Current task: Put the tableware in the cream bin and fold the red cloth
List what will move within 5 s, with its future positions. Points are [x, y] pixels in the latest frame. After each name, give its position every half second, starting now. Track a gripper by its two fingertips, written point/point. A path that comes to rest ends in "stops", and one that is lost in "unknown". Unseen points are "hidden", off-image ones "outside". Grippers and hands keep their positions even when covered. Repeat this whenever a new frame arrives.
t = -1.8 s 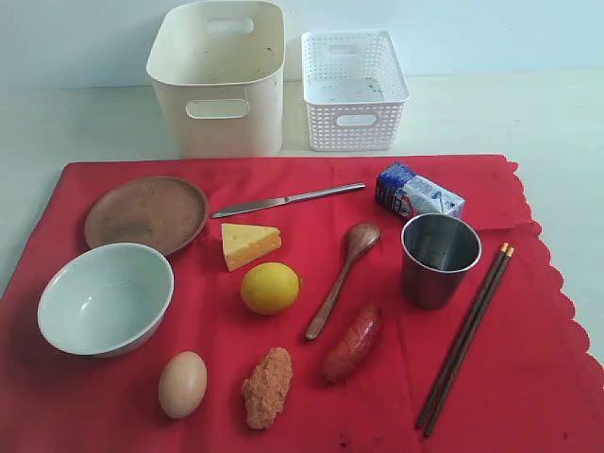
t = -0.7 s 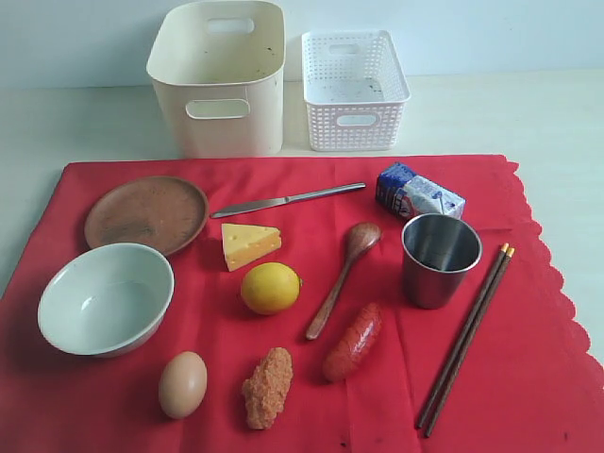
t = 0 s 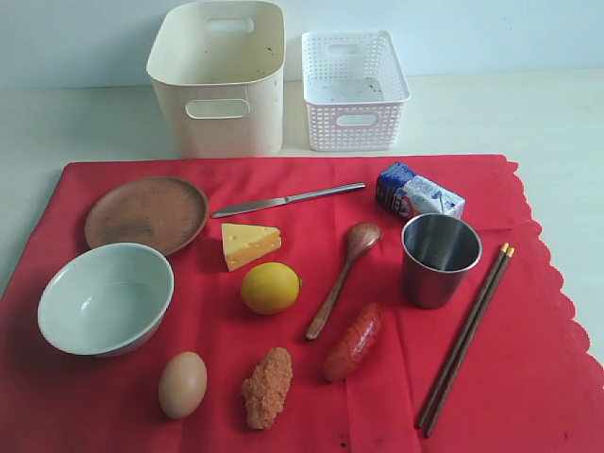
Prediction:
yellow lemon: [270, 288] [270, 288] [270, 288] [270, 288] [271, 287] [275, 278] hidden hidden [362, 50] [352, 70] [338, 93]
robot's right gripper: outside [429, 193]/[446, 191] [275, 263]/[332, 221] [242, 304]/[293, 256] [247, 307]/[283, 271] [246, 300]/[283, 263] [260, 199]/[302, 167] [337, 94]/[382, 75] [335, 48]/[377, 35] [322, 72]/[359, 61] [318, 78]/[358, 67]

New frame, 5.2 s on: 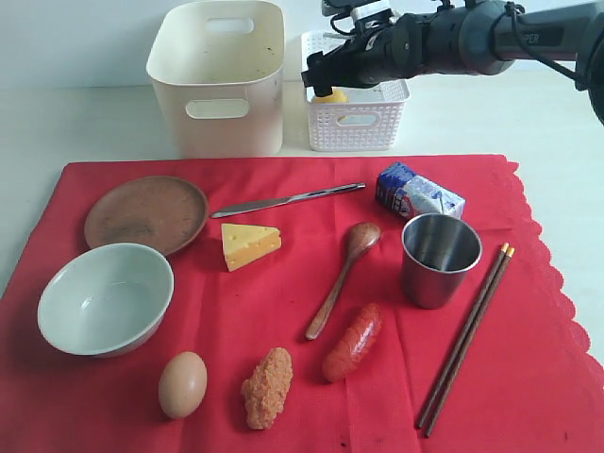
yellow cheese wedge: [248, 244] [248, 244] [248, 244] [248, 244] [248, 244] [248, 244] [248, 244] [251, 245] [258, 238] [273, 177] [354, 88]
robot's right gripper: [310, 77]/[364, 62] [310, 70]/[367, 51] outside [362, 16]/[362, 15] [297, 72]/[298, 72] [253, 150]/[254, 150] [205, 252]/[248, 197] [223, 272]/[248, 233] [227, 268]/[251, 230] [226, 196]/[257, 162] [317, 87]/[354, 63]

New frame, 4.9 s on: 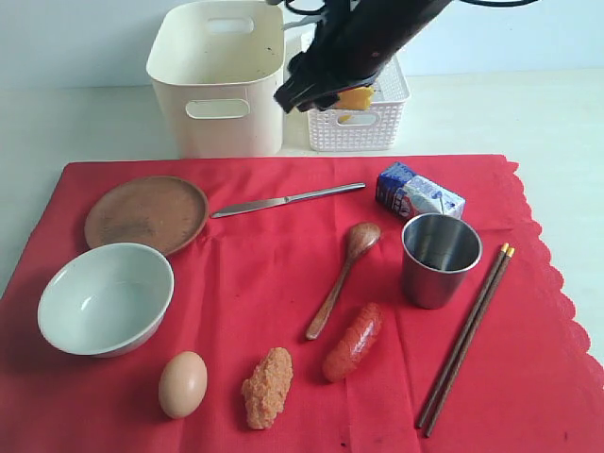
yellow cheese wedge: [344, 94] [394, 63] [369, 64] [362, 80] [358, 101] [356, 117] stops
robot's right gripper: [296, 104]/[333, 78] [348, 61]/[386, 43] [328, 50]/[365, 37] [323, 75]/[358, 66] [316, 77]/[366, 67] [330, 65]/[384, 52] [382, 47]/[383, 46] [369, 96]/[370, 96] [370, 146]/[397, 130] [404, 196]/[450, 170] [391, 214]/[423, 196]

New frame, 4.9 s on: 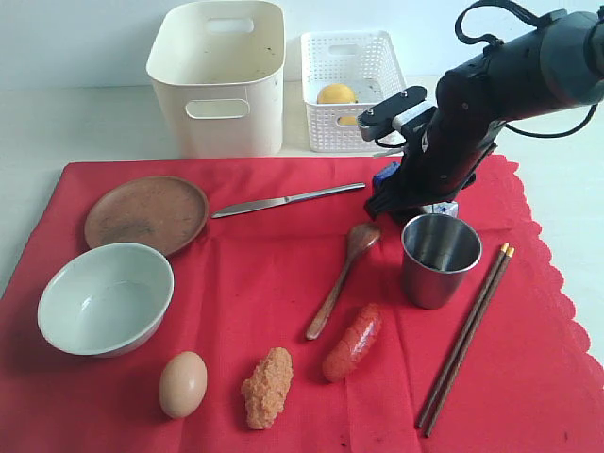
yellow cheese wedge: [356, 117] [356, 117] [356, 117] [356, 117] [356, 117] [352, 118] [347, 120] [345, 121] [343, 121] [343, 121] hidden
blue and white milk carton: [415, 196] [406, 191] [407, 136] [387, 73] [372, 42] [373, 65] [377, 100] stops
robot's right gripper: [391, 217]/[429, 196] [385, 206]/[415, 190] [381, 160]/[415, 145] [364, 89]/[400, 74] [350, 43]/[386, 32] [339, 54]/[370, 46] [322, 63]/[375, 49] outside [436, 8]/[436, 8] [347, 117]/[347, 117] [220, 264]/[253, 236]

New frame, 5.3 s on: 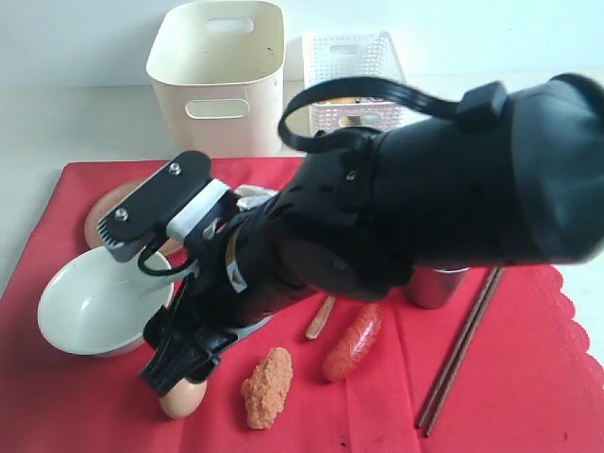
brown egg: [182, 384] hidden hidden hidden hidden hidden hidden [349, 86] [351, 94] [351, 113] [351, 113]
robot's right gripper: [169, 348]/[229, 281] [153, 405]/[209, 332] [167, 406]/[205, 354] [192, 299]/[233, 257] [277, 170]/[318, 146] [339, 62]/[382, 48] [329, 59]/[367, 48] [338, 82]/[373, 72] [334, 86]/[377, 74] [327, 68]/[390, 54] [355, 33]/[392, 25]

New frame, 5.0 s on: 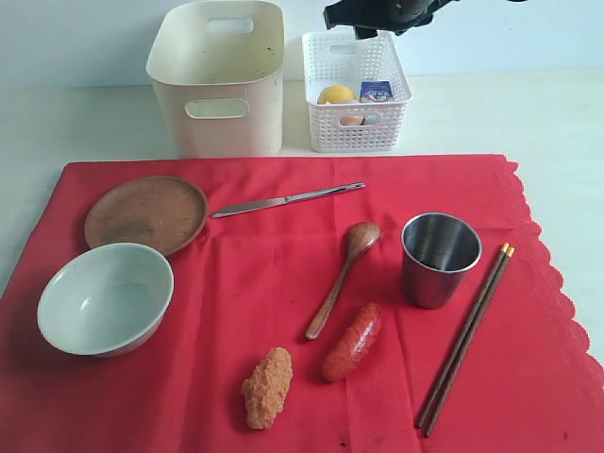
robot's right gripper: [355, 33]/[392, 25] [387, 14]/[388, 14] [360, 18]/[360, 18] [317, 94]/[318, 94] [301, 201]/[302, 201] [360, 271]/[360, 271] [241, 440]/[274, 371] [241, 438]/[283, 340] [253, 433]/[290, 348] [241, 401]/[276, 323] [300, 178]/[353, 130]

